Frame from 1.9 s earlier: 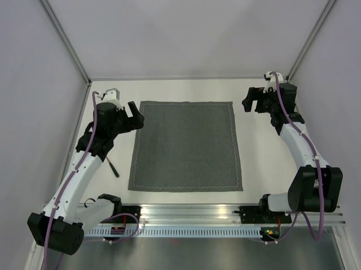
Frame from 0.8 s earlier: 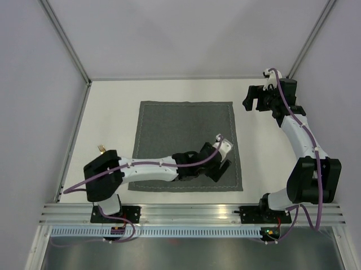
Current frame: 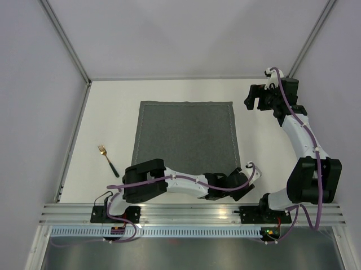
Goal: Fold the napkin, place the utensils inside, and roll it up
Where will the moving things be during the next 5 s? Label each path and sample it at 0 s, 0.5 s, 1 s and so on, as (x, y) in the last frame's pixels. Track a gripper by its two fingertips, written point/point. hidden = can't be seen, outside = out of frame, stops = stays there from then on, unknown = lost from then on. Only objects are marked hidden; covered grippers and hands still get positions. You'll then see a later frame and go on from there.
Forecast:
grey cloth napkin: (186, 146) (186, 146) (188, 148) (188, 148) (185, 146) (178, 142) (175, 139) (173, 138) (172, 136) (172, 135) (171, 133)
robot's left gripper: (238, 183)/(244, 191) (240, 185)/(243, 190) (241, 187)/(241, 187) (244, 173)/(244, 173) (215, 141)/(215, 141) (189, 121)/(189, 121) (176, 109)/(176, 109) (171, 108)/(171, 108) (167, 103)/(167, 103) (163, 102)/(163, 102) (161, 98)/(161, 98)

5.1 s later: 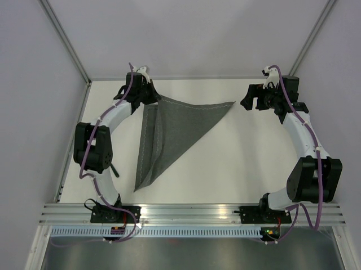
robot's left gripper: (160, 98)/(160, 98) (160, 98)/(160, 98) (158, 98)/(158, 98) (158, 99)/(158, 99) (158, 101)/(158, 101) (150, 99)/(158, 97) (150, 111)/(158, 109) (134, 143)/(140, 139) (111, 165)/(116, 157) (106, 167)/(110, 162) (110, 158)/(110, 158)
robot's right gripper: (242, 102)/(256, 100) (242, 102)/(256, 100) (241, 103)/(256, 101) (241, 103)/(256, 101) (241, 103)/(255, 102) (241, 104)/(255, 102) (240, 105)/(254, 103) (235, 110)/(248, 108) (231, 117)/(243, 114) (231, 119)/(242, 116) (231, 120)/(242, 117)

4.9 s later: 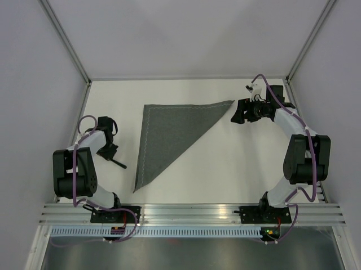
gold fork with dark green handle: (111, 159) (113, 149) (146, 115) (181, 125) (187, 137) stops
robot's left gripper: (110, 159)/(110, 159) (112, 148)/(112, 148) (144, 114)/(144, 114) (185, 130)/(185, 130) (190, 141)/(190, 141) (189, 142)/(189, 142) (188, 140)/(188, 140) (188, 138)/(188, 138) (188, 138)/(188, 138) (187, 138)/(189, 139) (185, 135)/(191, 140)

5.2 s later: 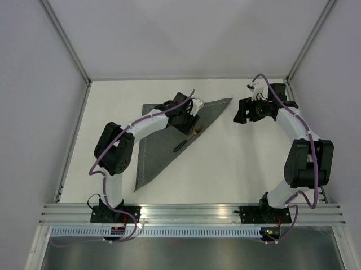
robot's left gripper: (185, 128)/(191, 132) (137, 98)/(150, 95) (120, 109)/(134, 104) (117, 112)/(131, 106) (117, 114)/(131, 108) (118, 115)/(132, 109) (118, 116)/(133, 110) (120, 115)/(134, 110) (123, 112)/(138, 107) (121, 111)/(136, 105) (117, 111)/(132, 105)
robot's right gripper: (234, 120)/(245, 116) (192, 138)/(200, 128) (156, 183)/(158, 169) (146, 198)/(146, 184) (138, 195)/(138, 183) (137, 193)/(137, 184) (136, 189)/(136, 185) (134, 174)/(135, 171) (146, 147)/(147, 145) (147, 165)/(150, 153) (143, 191)/(142, 178)

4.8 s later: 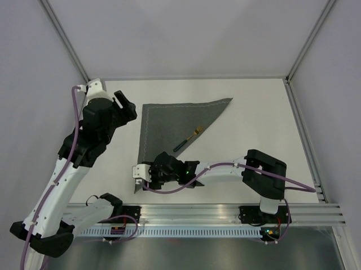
grey cloth napkin: (170, 133) (170, 133) (170, 133) (170, 133) (170, 133) (170, 133) (172, 130) (175, 127) (177, 124) (179, 122) (181, 120)
robot's left gripper: (118, 111)/(133, 105) (117, 111)/(132, 105) (116, 113)/(131, 107) (115, 113)/(131, 107) (116, 114)/(131, 108) (115, 114)/(130, 108) (115, 113)/(130, 107) (116, 111)/(131, 105) (122, 107)/(137, 102) (125, 107)/(140, 101) (129, 109)/(142, 104)
robot's right gripper: (144, 185)/(144, 172) (142, 200)/(140, 188) (138, 194)/(137, 184) (138, 195)/(137, 187) (136, 189)/(136, 188) (135, 186)/(135, 186) (141, 165)/(141, 165) (152, 139)/(152, 139) (184, 121)/(184, 121) (197, 115)/(197, 115) (201, 117)/(201, 117)

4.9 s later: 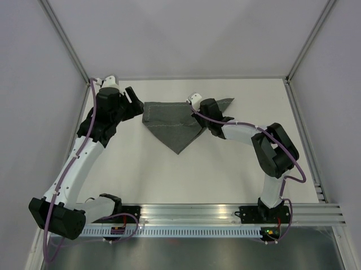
robot's left gripper: (128, 109)/(142, 104) (134, 111)/(147, 107) (151, 127)/(162, 123) (170, 133)/(179, 130) (174, 131)/(183, 128) (175, 130)/(184, 127) (175, 130)/(184, 127) (175, 130)/(184, 127) (175, 130)/(184, 127) (189, 128)/(197, 124) (198, 127)/(204, 123)
robot's right gripper: (200, 117)/(200, 117) (200, 122)/(204, 118) (215, 100)/(224, 97) (225, 106)/(234, 108) (224, 101)/(230, 104) (228, 99)/(234, 104) (228, 99)/(233, 103) (229, 99)/(231, 101) (227, 98)/(227, 98) (217, 92)/(217, 92) (214, 93)/(214, 93)

